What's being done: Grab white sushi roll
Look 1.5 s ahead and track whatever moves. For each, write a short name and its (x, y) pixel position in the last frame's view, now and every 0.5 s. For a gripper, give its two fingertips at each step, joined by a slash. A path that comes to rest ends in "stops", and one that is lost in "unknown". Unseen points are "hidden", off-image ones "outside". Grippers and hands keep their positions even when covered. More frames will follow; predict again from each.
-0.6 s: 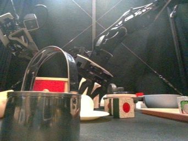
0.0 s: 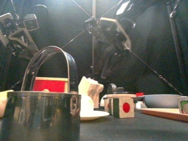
robot's right gripper: (107, 62)/(114, 70) outside/(177, 83) outside outside

